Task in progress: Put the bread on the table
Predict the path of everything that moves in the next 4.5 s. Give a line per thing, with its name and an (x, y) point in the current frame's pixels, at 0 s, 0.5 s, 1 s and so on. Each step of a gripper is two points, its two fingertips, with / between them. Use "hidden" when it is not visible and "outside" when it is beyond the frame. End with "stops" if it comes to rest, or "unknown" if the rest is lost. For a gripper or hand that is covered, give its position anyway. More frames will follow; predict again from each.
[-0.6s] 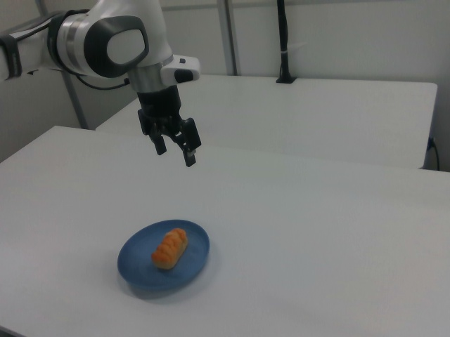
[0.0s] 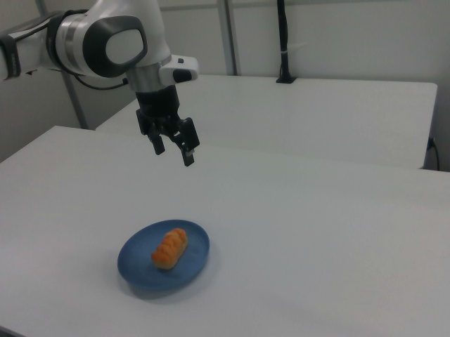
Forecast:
golden bread roll: (169, 249) (169, 249) (169, 249) (167, 238) (163, 225) (176, 214) (194, 203) (212, 192) (215, 195) (217, 197)
gripper: (190, 163)/(163, 153) (178, 203)/(152, 194) (178, 238)/(152, 228) (176, 251)/(160, 246) (167, 237)/(163, 236) (163, 158)/(160, 158) (196, 174)/(193, 173) (215, 191)/(211, 190) (228, 196)/(206, 193) (230, 186)/(206, 183)

